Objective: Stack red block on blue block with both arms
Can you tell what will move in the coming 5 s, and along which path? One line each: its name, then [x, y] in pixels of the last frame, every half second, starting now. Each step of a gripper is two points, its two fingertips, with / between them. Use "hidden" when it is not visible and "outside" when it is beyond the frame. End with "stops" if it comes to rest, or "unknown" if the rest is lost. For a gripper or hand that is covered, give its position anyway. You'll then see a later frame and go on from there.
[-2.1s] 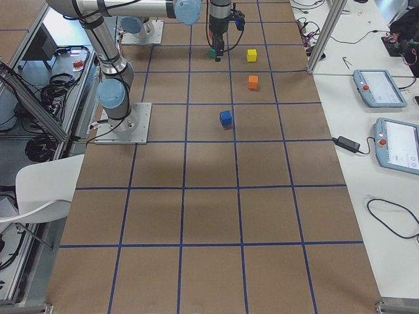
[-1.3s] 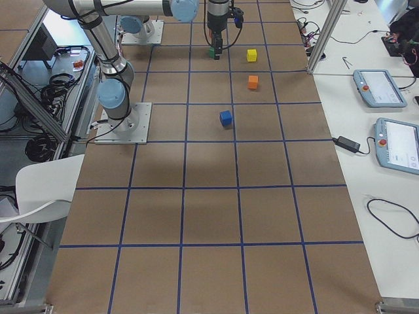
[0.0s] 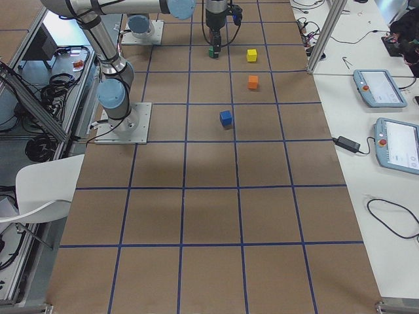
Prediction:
red block: hidden hidden hidden hidden hidden [226, 38] [229, 53] [228, 59] [227, 64] [227, 69] [227, 69]
robot's left gripper: [212, 14]/[215, 21] [209, 24]/[213, 32] [210, 29]/[214, 36] [214, 29]/[216, 34] [218, 30]/[219, 35] [225, 35]/[225, 41] [228, 51]/[228, 57] [228, 62]/[227, 68] [230, 58]/[228, 67] [232, 36]/[231, 45] [226, 3]/[225, 11]
robot's right gripper: [213, 45]/[215, 57] [213, 45]/[215, 58] [213, 45]/[215, 58] [213, 45]/[216, 58] [214, 45]/[216, 58] [214, 45]/[216, 58] [214, 45]/[216, 57] [214, 45]/[216, 58] [214, 45]/[216, 58] [215, 47]/[217, 60] [226, 54]/[227, 67]

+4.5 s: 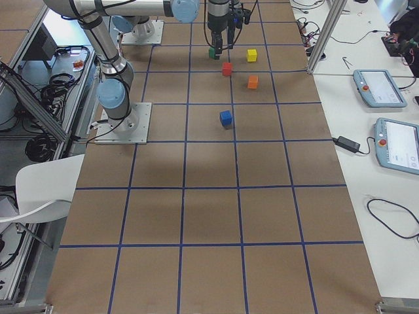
red block: [227, 69] [227, 69] [227, 69] [227, 69] [227, 69] [227, 69] [227, 69] [229, 66] [232, 63] [233, 66] [232, 76]
robot's left gripper: [232, 36]/[231, 45] [226, 3]/[225, 11] outside outside outside stops
robot's right gripper: [215, 47]/[217, 60] [226, 54]/[227, 67] [232, 52]/[233, 64] [229, 52]/[230, 63] [228, 56]/[229, 67] [226, 59]/[227, 70] [225, 62]/[226, 72] [225, 64]/[226, 72] [229, 61]/[229, 67] [231, 59]/[230, 66] [229, 71]/[230, 79]

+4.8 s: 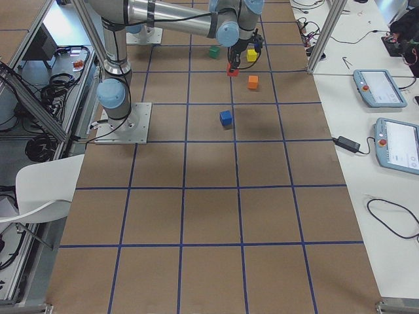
red block: [232, 70] [231, 83] [230, 95] [229, 108] [228, 110] stops
robot's right gripper: [230, 64]/[231, 72] [227, 82]/[230, 90] [229, 98]/[233, 106] [225, 105]/[229, 113] [223, 106]/[226, 114] [221, 107]/[225, 115] [224, 107]/[228, 115] [223, 107]/[227, 115] [223, 106]/[227, 116] [224, 103]/[230, 116] [223, 87]/[229, 101]

